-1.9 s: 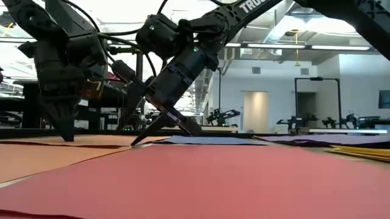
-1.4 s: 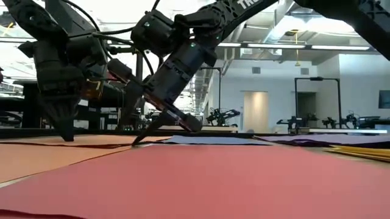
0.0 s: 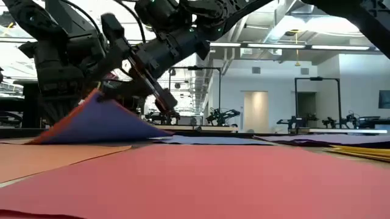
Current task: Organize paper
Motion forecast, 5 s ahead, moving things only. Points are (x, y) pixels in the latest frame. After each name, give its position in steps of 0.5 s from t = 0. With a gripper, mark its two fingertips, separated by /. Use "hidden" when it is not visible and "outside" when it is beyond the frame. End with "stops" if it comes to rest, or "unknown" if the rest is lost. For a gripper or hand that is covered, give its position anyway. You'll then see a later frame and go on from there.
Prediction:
orange paper sheet: (76, 131) (76, 131) (80, 140) (80, 139) (80, 139) (79, 137) (80, 132) (80, 128) (80, 127) (78, 133) (79, 132)
blue paper sheet: (89, 130) (89, 130) (82, 143) stops
right gripper: (97, 100)/(85, 85) (99, 105)/(87, 89) (79, 97)/(68, 79) (92, 115)/(79, 98) (105, 133)/(90, 118) (116, 146)/(99, 132) (117, 142)/(102, 129) (115, 135)/(102, 123) (108, 124)/(94, 111) (123, 137)/(104, 118) (119, 137)/(104, 114)

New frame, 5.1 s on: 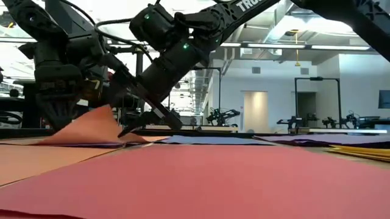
orange paper sheet: (79, 132) (78, 137) (79, 134) (84, 134) (80, 134) (60, 108) (30, 66) (19, 112) (18, 140) (16, 152) (18, 153)
blue paper sheet: (82, 142) (82, 142) (82, 142) (82, 142) (80, 141) (78, 141) (75, 140) stops
left gripper: (66, 140)/(69, 139) (66, 140)/(69, 139) (66, 140)/(69, 139) (66, 140)/(69, 139) (66, 128)/(69, 126) outside outside outside outside outside outside
right gripper: (118, 137)/(103, 113) (123, 146)/(101, 127) (119, 138)/(102, 116) (131, 137)/(120, 120) (126, 130)/(122, 122) (91, 97)/(90, 93) (37, 47)/(35, 42) (4, 109)/(4, 102) (29, 144)/(14, 122) (48, 137)/(17, 102) (62, 100)/(21, 62)

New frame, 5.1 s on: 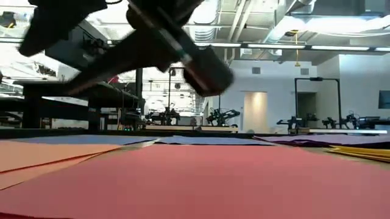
orange paper sheet: (18, 153) (18, 153) (18, 153) (18, 146) (18, 143) (18, 150) (18, 155) stops
blue paper sheet: (74, 140) (74, 140) (74, 139) (81, 128) (91, 122) (117, 120) (168, 117) (202, 130) (206, 137) stops
left gripper: outside outside (54, 141)/(60, 138) (54, 140)/(60, 138) (55, 139)/(61, 137) (63, 127)/(67, 126) (70, 109)/(74, 108) (69, 104)/(73, 103) (69, 104)/(73, 103) (69, 104)/(72, 103) (56, 82)/(59, 81)
right gripper: (65, 92)/(21, 54) (99, 116)/(66, 87) (134, 140)/(112, 120) (119, 129)/(107, 111) (106, 122)/(102, 107) (133, 117)/(131, 109) (184, 102)/(184, 99) (218, 115)/(216, 114) (228, 129)/(223, 128) (231, 120)/(222, 117) (230, 94)/(220, 88)

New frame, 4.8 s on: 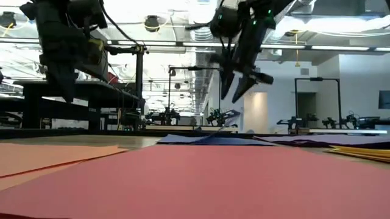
orange paper sheet: (18, 155) (18, 155) (18, 155) (34, 150) (49, 145) (57, 142) (58, 141) (58, 141) (58, 141) (58, 139) (60, 136)
orange paper stack: (23, 162) (23, 162) (23, 162) (36, 157) (49, 152) (59, 147) (61, 147) stops
left gripper: (68, 103)/(71, 102) (38, 50)/(41, 49) outside outside (56, 144)/(60, 142) (72, 134)/(76, 133) (55, 124)/(60, 123) (30, 138)/(35, 137) (31, 139)/(36, 138) (51, 140)/(57, 139) (50, 139)/(56, 138)
right gripper: (233, 103)/(222, 99) (226, 80)/(218, 72) (230, 73)/(222, 65) (231, 73)/(222, 65) (231, 72)/(222, 65) (210, 69)/(203, 60) (161, 110)/(157, 105) (123, 143)/(119, 140) (111, 150)/(106, 147) stops

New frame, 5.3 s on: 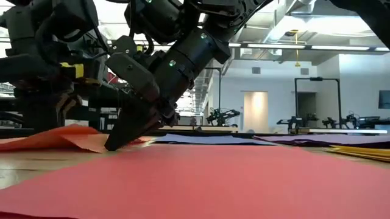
orange paper sheet: (61, 135) (62, 139) (63, 141) stops
left gripper: (50, 139)/(55, 137) (58, 137)/(63, 136) (69, 142)/(74, 141) (77, 139)/(83, 138) (84, 140)/(89, 139) (92, 117)/(96, 116) (94, 45)/(99, 43) (88, 11)/(93, 9) outside outside outside
right gripper: (112, 151)/(106, 148) (125, 135)/(120, 133) (136, 145)/(132, 143) (136, 145)/(132, 143) (136, 145)/(132, 143) (138, 122)/(135, 119) (210, 41)/(208, 37) (266, 26)/(265, 22) (290, 56)/(289, 52) (308, 83)/(307, 79) (310, 74)/(310, 70)

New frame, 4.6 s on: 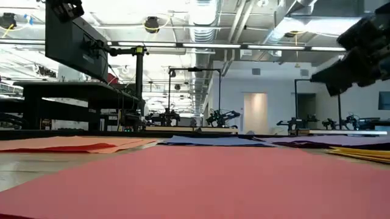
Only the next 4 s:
left gripper: outside outside (80, 52)/(84, 50) (81, 52)/(85, 50) (86, 53)/(89, 51) (91, 54)/(94, 52) stops
right gripper: (311, 82)/(311, 77) (310, 72)/(309, 68) stops

